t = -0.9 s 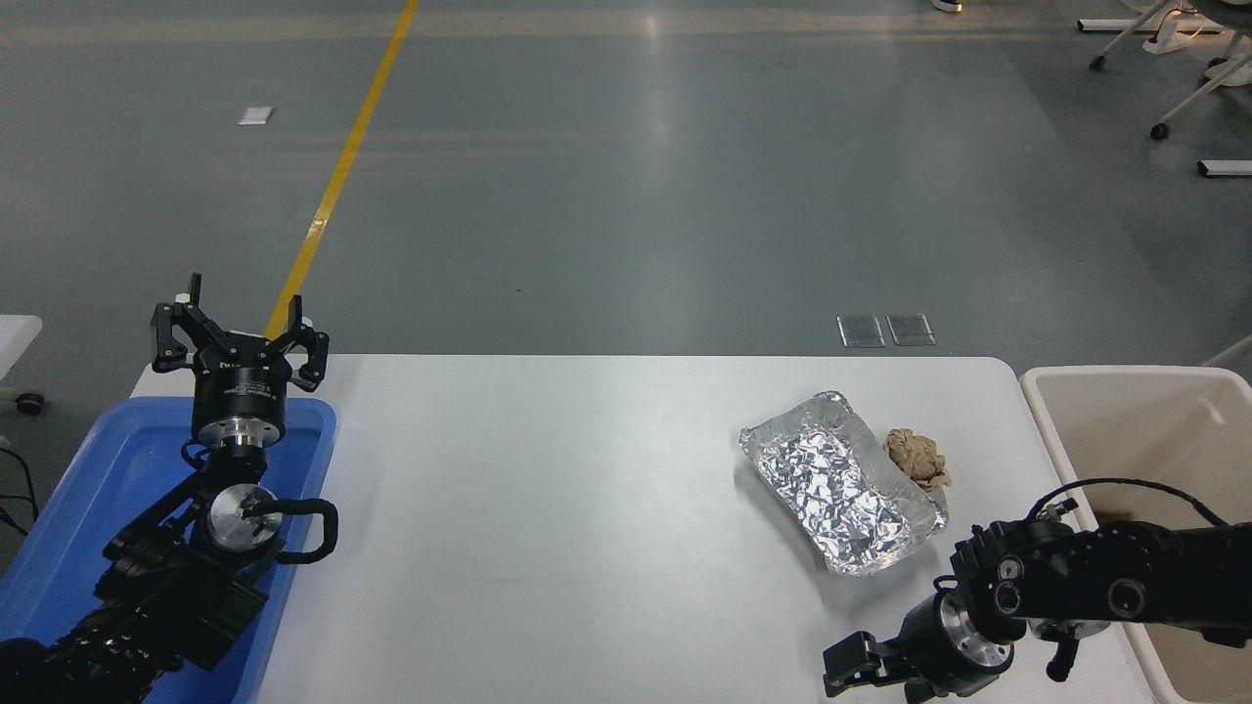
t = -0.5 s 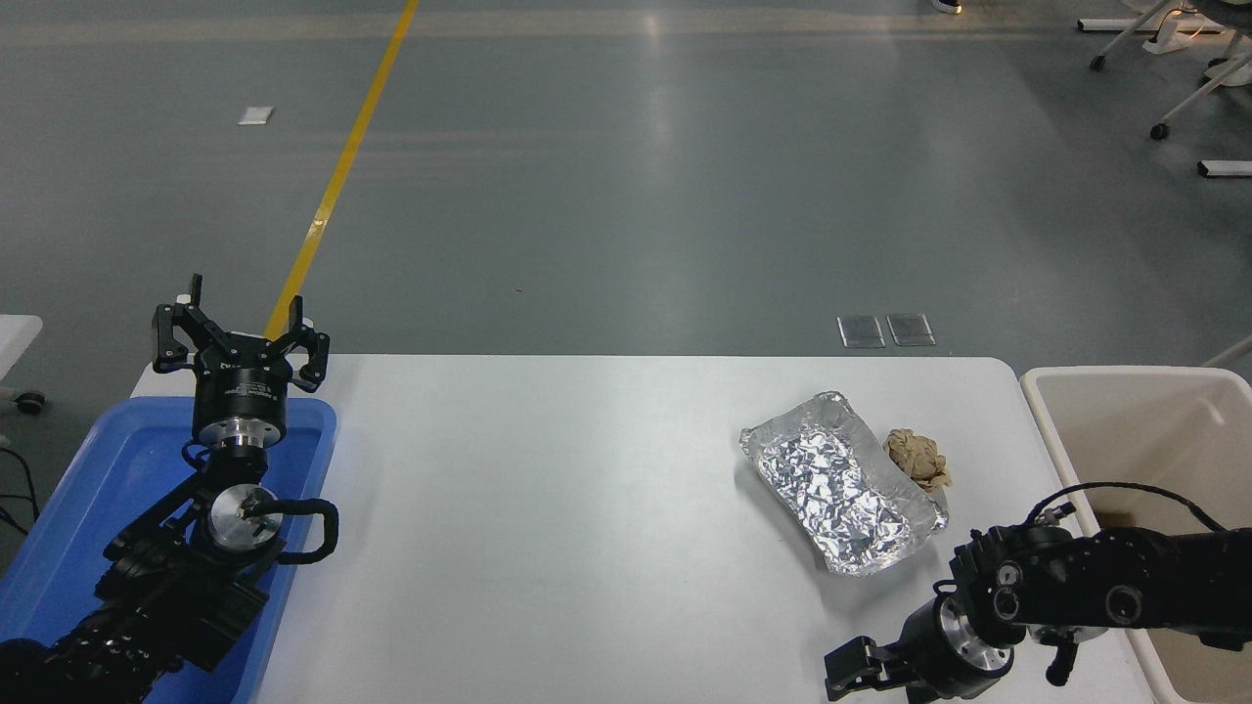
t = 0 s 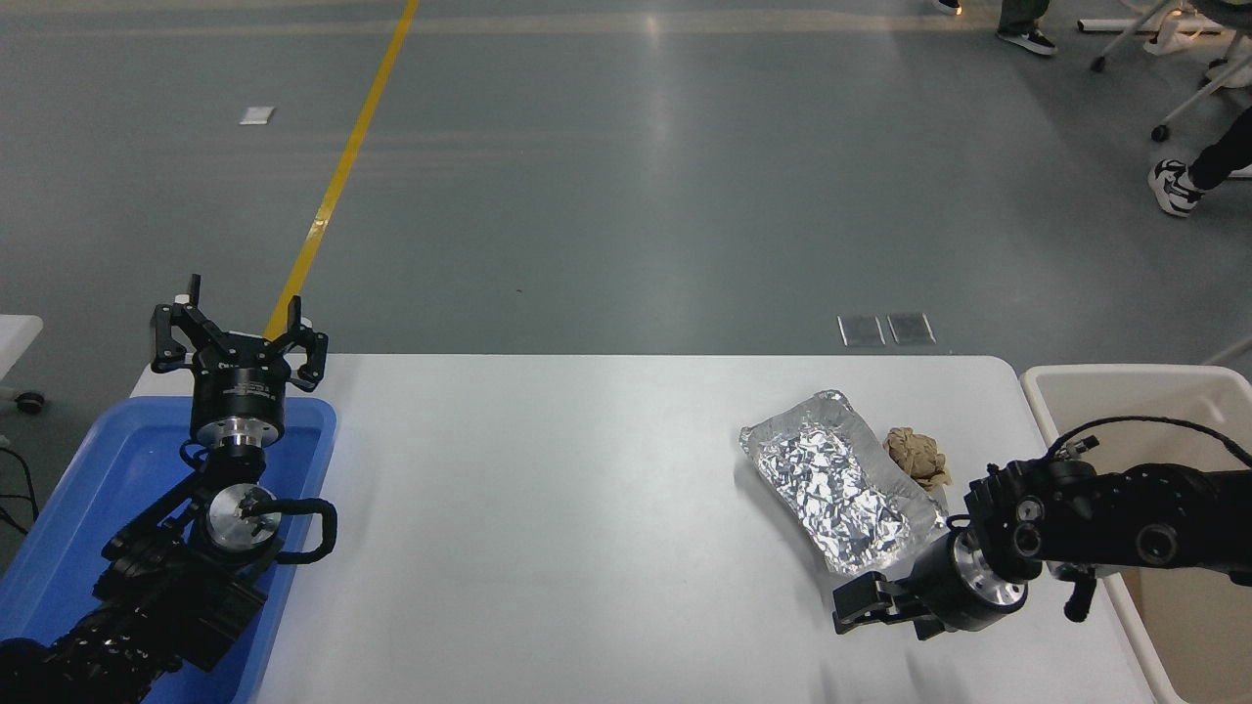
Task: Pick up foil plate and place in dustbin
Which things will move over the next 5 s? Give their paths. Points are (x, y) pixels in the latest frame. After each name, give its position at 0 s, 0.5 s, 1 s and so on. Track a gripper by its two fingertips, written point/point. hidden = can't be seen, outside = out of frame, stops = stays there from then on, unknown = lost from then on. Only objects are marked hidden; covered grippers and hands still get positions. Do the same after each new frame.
silver foil tray: (841, 483) (841, 483) (841, 483) (841, 483) (841, 483) (841, 483) (841, 483) (837, 485) (843, 465) (863, 452) (905, 348)
robot's right gripper: (852, 616)/(928, 620) (916, 470)/(1001, 460) (912, 376)/(1006, 346) (893, 339)/(978, 300) (858, 396)/(929, 364) (858, 463)/(926, 439) (871, 489)/(922, 473) (883, 492)/(911, 484) (893, 490)/(893, 490) (924, 467)/(924, 467) (983, 353)/(983, 353)

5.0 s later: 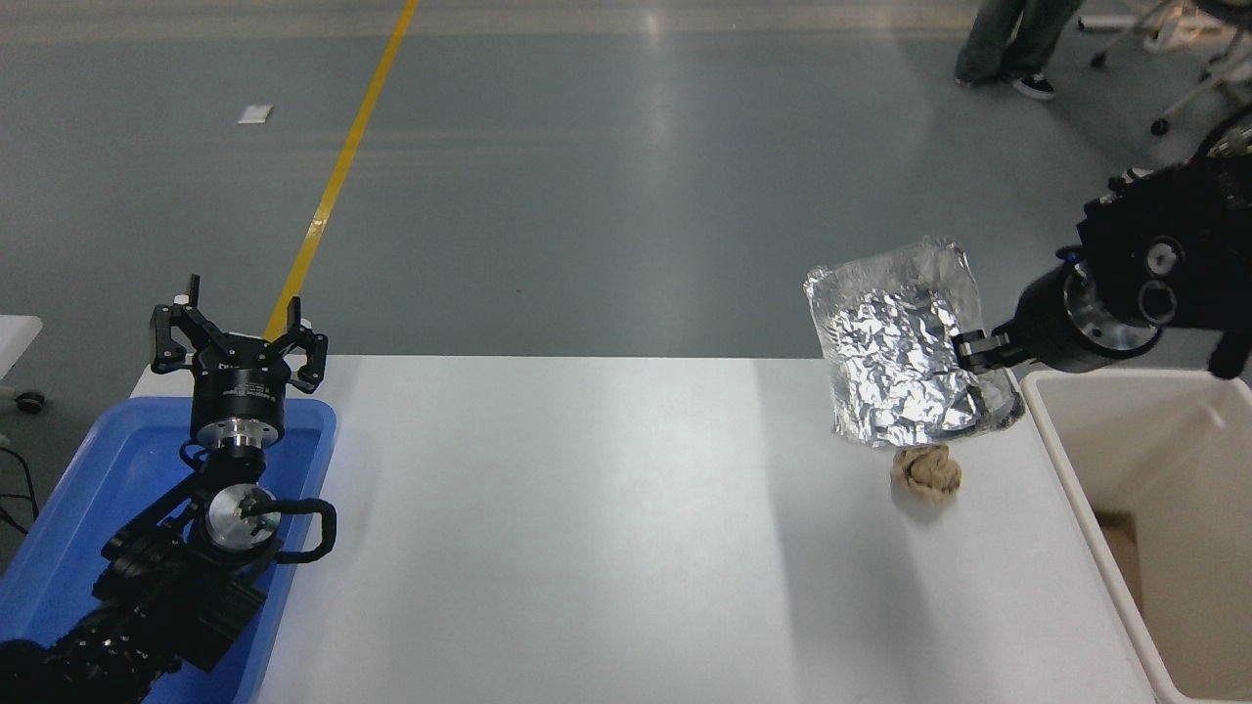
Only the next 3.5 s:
silver foil tray: (906, 346) (991, 259) (1156, 244) (1247, 369) (1226, 502) hidden hidden hidden
robot's right gripper: (984, 348)/(984, 348) (1033, 254)/(1033, 254) outside outside outside (1249, 556)/outside (1180, 463)/outside (1003, 377)/(1100, 384)

